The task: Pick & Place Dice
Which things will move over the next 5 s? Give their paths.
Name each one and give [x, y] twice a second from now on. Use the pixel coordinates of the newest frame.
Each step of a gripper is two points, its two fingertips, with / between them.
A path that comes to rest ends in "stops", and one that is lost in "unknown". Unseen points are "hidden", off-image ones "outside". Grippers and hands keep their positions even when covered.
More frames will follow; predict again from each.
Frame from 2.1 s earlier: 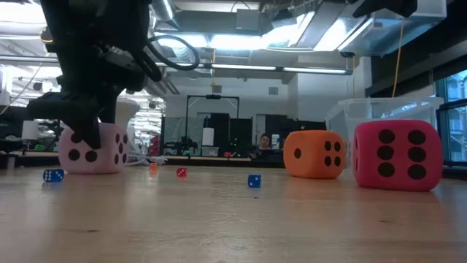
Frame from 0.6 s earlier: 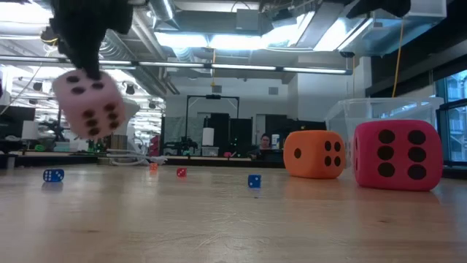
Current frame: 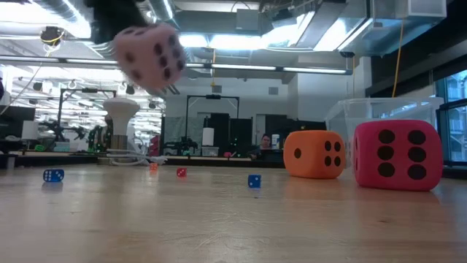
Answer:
large light pink die: [150, 57] [175, 30] [184, 14] [187, 4] [185, 1] [181, 1] [180, 1] [180, 1] [196, 19] [296, 39] [358, 72]
robot's left gripper: [144, 37]/[145, 32] [162, 18]/[163, 13] [169, 2]/outside outside outside outside outside outside outside outside outside
robot's right gripper: outside outside outside outside outside outside outside outside [209, 0]/[211, 8] [300, 23]/[305, 28] [362, 52]/[368, 53]

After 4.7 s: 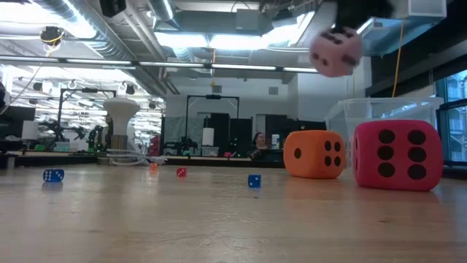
large light pink die: [336, 52] [373, 85] [363, 121] [357, 127] [355, 128] [355, 130] [360, 146] [363, 154] stops
robot's left gripper: outside outside outside outside outside outside outside outside outside outside [146, 1]/outside
robot's right gripper: [335, 36]/[341, 39] [367, 73]/[373, 73] [349, 109]/[355, 108] [351, 118]/[356, 117] [349, 118]/[355, 117] [347, 118]/[352, 118] [342, 119]/[356, 117] [340, 119]/[357, 117] [331, 89]/[346, 92] [322, 34]/[333, 49] [320, 38]/[322, 53]

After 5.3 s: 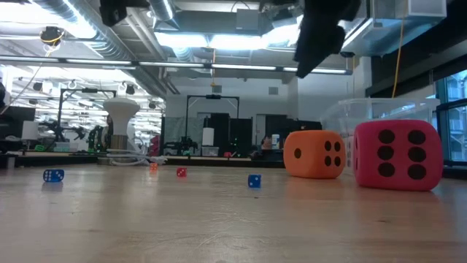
small blue die: [254, 181] [254, 181] [254, 181] [254, 181] [254, 181] [254, 182] [261, 152] [272, 106] [316, 63] [369, 84] [394, 99]
robot's left gripper: [147, 6]/outside [148, 18]/[148, 2] [144, 11]/outside [139, 6]/outside [138, 7]/outside [138, 8]/outside [138, 8]/outside [136, 9]/outside [137, 10]/outside [137, 10]/outside [138, 12]/outside
robot's right gripper: [297, 62]/[299, 78] [270, 62]/[271, 80] [249, 128]/[252, 134] [254, 158]/[255, 159] [255, 182]/[257, 181] [254, 181]/[255, 180] [255, 180]/[256, 180] [268, 127]/[269, 128] [315, 63]/[317, 66] [378, 83]/[381, 84] [396, 96]/[399, 96]

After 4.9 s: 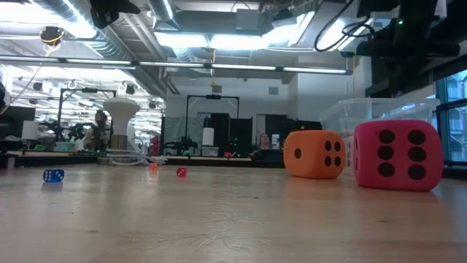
small blue die: [395, 95] [392, 111] [387, 113] hidden hidden hidden hidden hidden hidden hidden hidden
robot's left gripper: [138, 12]/outside [138, 13]/outside [138, 13]/outside [138, 13]/outside [138, 13]/outside [138, 14]/outside [138, 14]/outside [138, 14]/outside [137, 15]/outside [139, 19]/[140, 6] [139, 20]/[140, 7]
robot's right gripper: [395, 94]/[398, 94] [391, 106]/[394, 106] [387, 113]/[398, 110] [376, 113]/[395, 111] [390, 118]/[407, 113] [395, 119]/[411, 114] [360, 119]/[376, 120] [343, 116]/[358, 120] [360, 104]/[373, 108] [393, 67]/[395, 81] [416, 83]/[406, 99]

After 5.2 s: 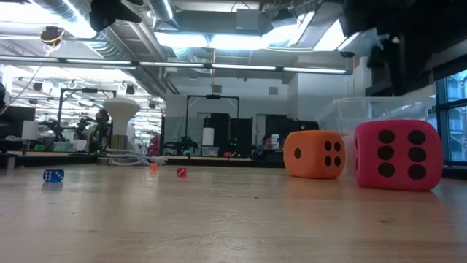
large magenta die: [398, 156] [398, 156] [398, 156] [395, 154] [393, 154] [394, 155] [394, 155] [381, 149] [383, 149] [389, 149] [389, 149]
robot's right gripper: [408, 85]/[397, 96] [392, 61]/[379, 78] [398, 120]/[380, 122] [392, 150]/[379, 138] [382, 143]/[373, 133] [397, 142]/[380, 131] [405, 141]/[380, 131] [374, 141]/[365, 130] [392, 146]/[378, 133] [391, 157]/[383, 139] [390, 154]/[387, 142]

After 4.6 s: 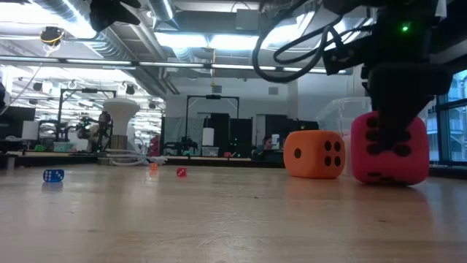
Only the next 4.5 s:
small blue die: hidden hidden hidden [360, 163] [360, 163] [358, 164] [353, 168] [348, 171] stops
large magenta die: [390, 149] [389, 149] [382, 130] [368, 89] [364, 54] [378, 77] [378, 100] [377, 124] stops
robot's right gripper: [390, 155]/[384, 140] [390, 153]/[388, 142] [389, 136]/[388, 130] [351, 65]/[361, 71] [365, 32]/[377, 39] [374, 76]/[386, 76] [370, 109]/[379, 107] [370, 115]/[377, 112] [369, 115]/[376, 112] [352, 101]/[367, 99]

